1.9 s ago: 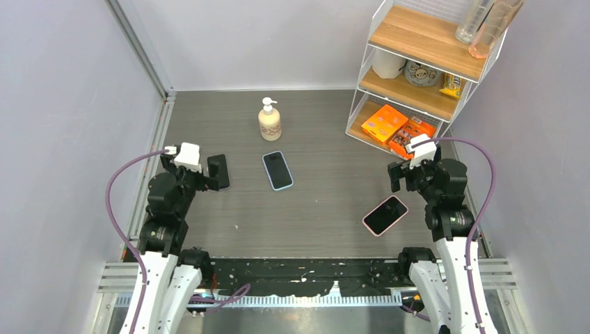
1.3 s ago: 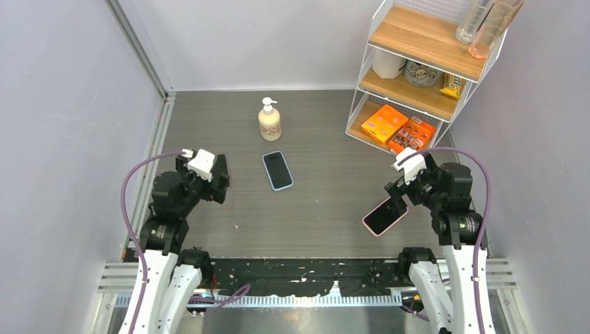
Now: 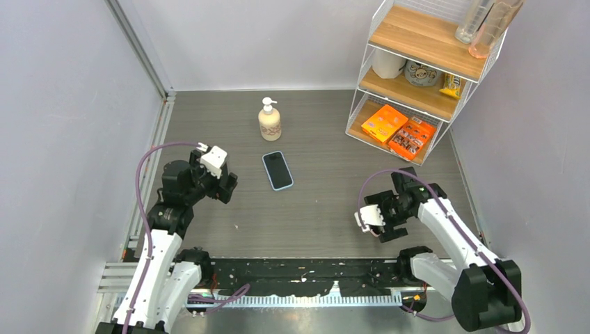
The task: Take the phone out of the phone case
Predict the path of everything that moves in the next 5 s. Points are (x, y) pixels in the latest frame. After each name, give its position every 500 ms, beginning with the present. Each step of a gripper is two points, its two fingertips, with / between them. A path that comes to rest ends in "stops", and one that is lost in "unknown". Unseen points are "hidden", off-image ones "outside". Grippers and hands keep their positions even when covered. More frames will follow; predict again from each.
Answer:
black smartphone: (385, 215) (385, 215) (385, 215) (383, 215) (381, 216) (360, 207) (325, 191) (313, 184) (309, 181) (306, 178) (303, 176)
pink phone case: (385, 215) (385, 215) (385, 215) (383, 215) (381, 216) (360, 207) (325, 191) (313, 184) (309, 181) (306, 178) (303, 176)
robot's left gripper: (212, 166)/(236, 181) (213, 165)/(236, 181) (214, 164)/(237, 180) (213, 163)/(237, 179) (214, 162)/(237, 178) (221, 158)/(244, 172) (237, 152)/(257, 162) (273, 158)/(289, 164) (286, 165)/(299, 169) (295, 170)/(303, 172) (301, 172)/(302, 172)
robot's right gripper: (387, 232)/(377, 206) (385, 232)/(373, 208) (385, 231)/(372, 208) (386, 234)/(372, 210) (384, 233)/(373, 212) (352, 219)/(348, 197) (313, 199)/(315, 176) (300, 186)/(306, 165) (299, 184)/(305, 163) (299, 185)/(306, 164) (304, 168)/(305, 166)

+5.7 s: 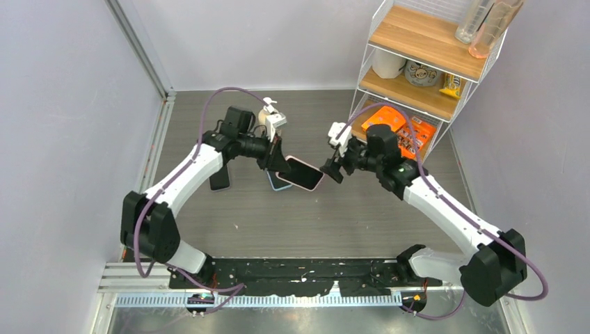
robot's left gripper: (290, 168)/(291, 169) (279, 167)/(280, 168) (281, 172)/(281, 174) (282, 167)/(283, 171) (276, 147)/(282, 177) (292, 168)/(293, 190) (297, 183)/(297, 186) (283, 186)/(283, 190) (288, 179)/(289, 182) stops
robot's right gripper: (321, 169)/(332, 147) (326, 181)/(330, 154) (317, 181)/(316, 166) (315, 175)/(314, 171) (318, 178)/(318, 174) (316, 178)/(316, 174) (315, 178)/(315, 174) (329, 171)/(334, 142) (316, 170)/(316, 147) (310, 166)/(309, 148) (308, 162)/(307, 160)

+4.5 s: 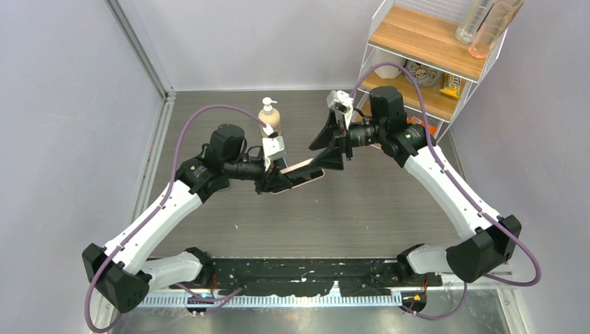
black smartphone: (298, 176) (296, 177) (293, 179) (291, 180) (290, 186) (285, 191) (288, 190) (295, 185) (294, 170) (293, 158) (291, 157)
pink phone case: (298, 176) (296, 177) (293, 179) (291, 180) (290, 186) (285, 191) (288, 189) (295, 184) (294, 170) (293, 158) (291, 157)
robot's left gripper: (292, 181)/(292, 184) (292, 181)/(293, 184) (286, 184)/(287, 188) (283, 184)/(284, 188) (286, 189)/(286, 194) (277, 194)/(277, 198) (284, 191)/(284, 195) (285, 188)/(286, 192) (279, 159)/(284, 177) (287, 159)/(289, 167) (287, 163)/(288, 167)
robot's right gripper: (310, 165)/(309, 148) (307, 162)/(307, 160) (305, 170)/(304, 168) (304, 173)/(302, 170) (301, 169)/(300, 168) (321, 170)/(323, 142) (316, 198)/(315, 168) (311, 186)/(311, 182) (319, 172)/(319, 168) (314, 162)/(314, 158) (314, 165)/(314, 156)

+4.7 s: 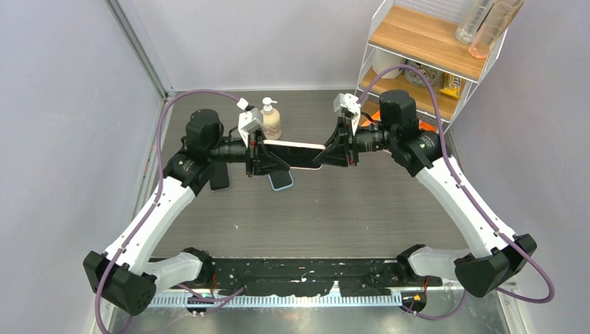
black smartphone: (293, 155) (289, 160) (290, 170) (294, 170) (296, 171) (295, 173) (301, 172) (311, 172) (317, 174) (319, 174) (309, 172)
pink phone case: (293, 155) (289, 160) (290, 170) (294, 170) (296, 171) (295, 172) (301, 171) (311, 170) (317, 172) (319, 173) (309, 171)
robot's left gripper: (290, 162)/(290, 166) (282, 166)/(282, 170) (285, 174)/(286, 178) (280, 158)/(285, 181) (283, 155)/(285, 168) (288, 160)/(288, 161) (293, 155)/(293, 156) (300, 155)/(300, 155) (305, 159)/(305, 158) (306, 161)/(306, 161) (294, 155)/(296, 161)
robot's right gripper: (314, 160)/(314, 157) (317, 173)/(318, 149) (308, 177)/(307, 164) (308, 180)/(308, 176) (312, 180)/(312, 176) (312, 182)/(312, 178) (318, 180)/(318, 176) (327, 177)/(328, 173) (333, 179)/(333, 175) (335, 180)/(335, 176) (328, 177)/(328, 173)

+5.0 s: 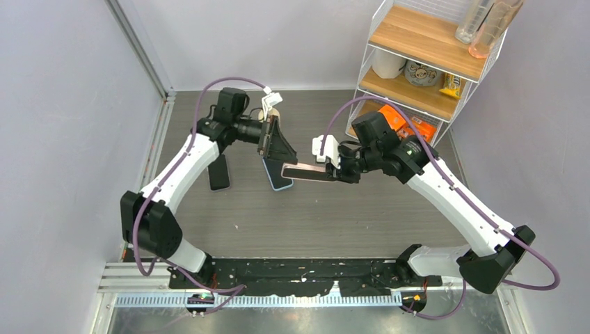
black smartphone: (309, 173) (307, 169) (306, 175) (305, 180) (304, 186) (305, 189) (305, 192) (305, 193) (306, 194) (306, 193) (307, 182)
pink phone case: (309, 172) (307, 168) (306, 174) (305, 180) (304, 185) (305, 188) (305, 191) (305, 192) (308, 190) (308, 188) (309, 179)
robot's left gripper: (296, 155)/(297, 160) (278, 166)/(277, 189) (283, 172)/(284, 183) (285, 186)/(284, 189) (284, 194)/(282, 198) (283, 193)/(281, 197) (281, 189)/(278, 193) (282, 190)/(280, 195) (286, 187)/(286, 191) (288, 184)/(287, 188) (271, 177)/(267, 203)
robot's right gripper: (328, 177)/(328, 173) (325, 176)/(325, 172) (320, 180)/(319, 176) (321, 184)/(320, 180) (322, 192)/(321, 189) (322, 195)/(321, 192) (321, 201)/(320, 197) (323, 202)/(322, 198) (324, 203)/(323, 199) (325, 202)/(324, 198) (326, 189)/(326, 186)

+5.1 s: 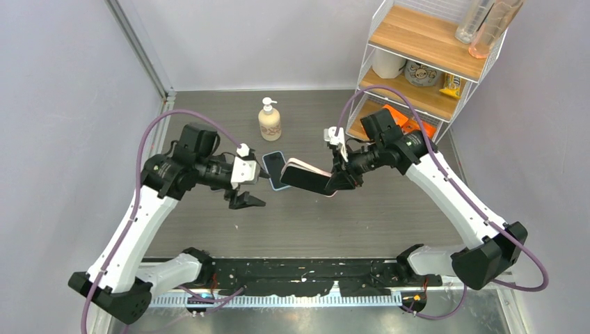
black smartphone: (308, 180) (304, 180) (305, 181) (305, 180) (305, 179) (307, 178) (311, 182) (312, 184) (313, 185) (313, 185) (295, 182)
pink phone case: (310, 177) (306, 177) (306, 178) (306, 177) (306, 176) (308, 175) (312, 179) (314, 182) (315, 183) (315, 184) (323, 171)
robot's left gripper: (270, 178)/(267, 203) (274, 172)/(276, 193) (276, 175)/(278, 191) (275, 179)/(276, 195) (279, 180)/(279, 192) (293, 181)/(293, 183) (296, 183)/(296, 185) (300, 185)/(300, 187) (301, 183)/(301, 185) (300, 185)/(301, 187) (295, 183)/(295, 185)
robot's right gripper: (326, 189)/(326, 185) (323, 189)/(322, 186) (323, 190)/(323, 186) (324, 189)/(323, 186) (324, 189)/(323, 186) (321, 187)/(321, 184) (320, 182)/(323, 159) (307, 162)/(311, 144) (304, 166)/(307, 150) (302, 170)/(306, 156) (304, 166)/(305, 163)

